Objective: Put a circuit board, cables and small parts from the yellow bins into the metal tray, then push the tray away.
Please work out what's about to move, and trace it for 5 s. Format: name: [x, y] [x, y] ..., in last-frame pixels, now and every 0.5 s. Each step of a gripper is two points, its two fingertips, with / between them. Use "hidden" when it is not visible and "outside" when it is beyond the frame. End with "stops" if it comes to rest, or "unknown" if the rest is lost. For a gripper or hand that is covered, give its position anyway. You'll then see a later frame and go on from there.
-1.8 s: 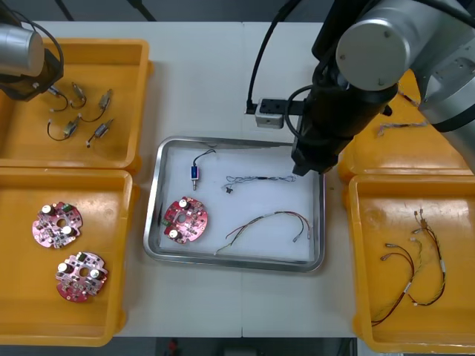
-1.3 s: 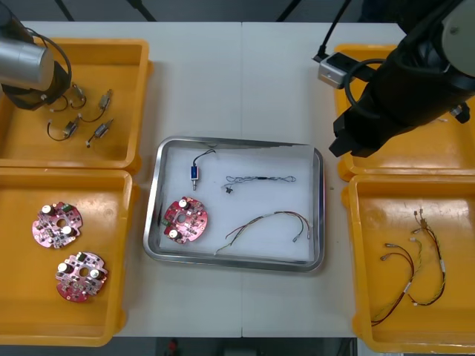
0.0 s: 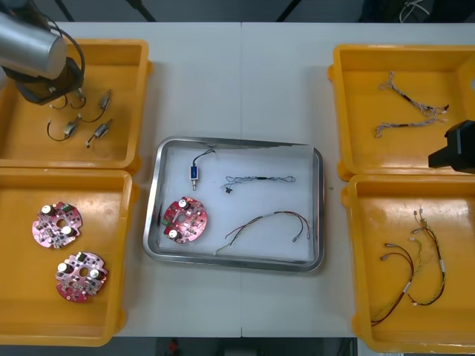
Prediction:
small silver solenoid with black wire: [58, 96] [33, 83] [39, 77] [79, 92] [122, 119] [162, 146] hidden hidden hidden hidden hidden
left gripper: [50, 93]/[57, 87] [27, 80]/[36, 73] [34, 75]/[45, 68] [74, 90]/[84, 82] [115, 117]/[125, 110] [155, 143]/[164, 137] [187, 164]/[197, 158] [201, 173]/[210, 168] [204, 177]/[214, 172] [202, 175]/[215, 169] [200, 173]/[216, 166]
right gripper: [430, 167]/[429, 156] [446, 197]/[446, 186] [451, 216]/[450, 206] stops

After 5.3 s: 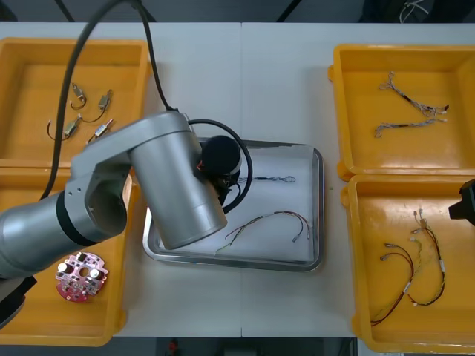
small silver solenoid with black wire: hidden [209, 179] [209, 179] [209, 179] [209, 179] [209, 179] [209, 179] [209, 180] [210, 173] [211, 153] [212, 132]
metal tray with white liner: [235, 204] [235, 204] [235, 204] [235, 204] [235, 204] [235, 204] [235, 204] [235, 205] [235, 198] [236, 175] [238, 151]
round red circuit board: hidden [185, 220] [185, 220] [185, 220] [185, 220] [185, 220] [185, 220] [185, 221] [185, 214] [187, 191] [189, 169]
small blue solenoid with black wire: hidden [197, 169] [197, 169] [197, 169] [197, 169] [197, 169] [197, 169] [197, 170] [198, 163] [199, 143] [201, 123]
twisted blue-white cable: [258, 181] [258, 181] [258, 181] hidden hidden hidden [258, 181] [258, 182] [258, 175] [259, 154] [259, 133]
left gripper: [199, 172]/[217, 165] [131, 153]/[148, 143] [63, 145]/[79, 137] [22, 162]/[34, 156] [0, 190]/[7, 185] [13, 193]/[26, 187] [13, 196]/[27, 191] stops
right gripper: [450, 218]/[449, 208] [425, 211]/[423, 200] [382, 207]/[378, 196] [326, 223]/[322, 210] [269, 249]/[267, 234] [242, 268]/[242, 252] [239, 272]/[240, 257] [239, 272]/[240, 262] [240, 260]/[240, 255] [242, 233]/[242, 228] [244, 206]/[244, 201]

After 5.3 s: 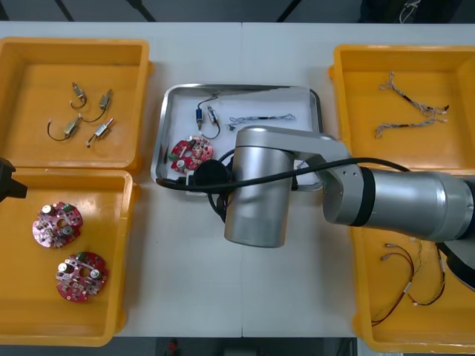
small silver solenoid with black wire: [212, 120] [206, 98] [203, 76] [212, 58] [217, 49] stops
metal tray with white liner: [238, 137] [235, 111] [233, 86] [241, 67] [246, 60] [246, 64] stops
round red circuit board: [191, 155] [189, 132] [190, 110] [200, 90] [203, 81] [203, 84] stops
small blue solenoid with black wire: [202, 111] [196, 90] [193, 69] [201, 51] [207, 43] stops
twisted blue-white cable: [259, 120] [252, 95] [248, 70] [255, 51] [260, 46] [260, 48] hidden [260, 48] stops
right gripper: [245, 190]/[245, 185] [245, 160]/[245, 155] [247, 132]/[246, 127] [254, 111]/[253, 105] [252, 104]/[251, 97] [251, 113]/[250, 99] [264, 126]/[262, 111] [297, 146]/[293, 133] [349, 152]/[344, 141] [411, 157]/[407, 148] [444, 178]/[441, 168]

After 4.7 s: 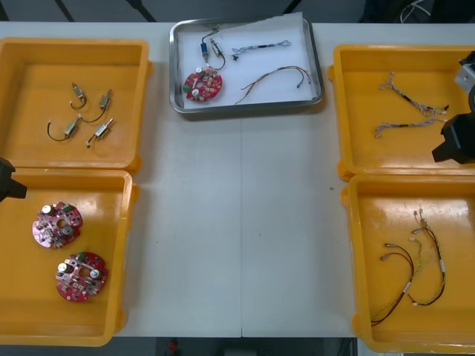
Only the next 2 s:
right gripper: [436, 162]/[433, 152] [449, 188]/[447, 179] [456, 200]/[453, 190] stops

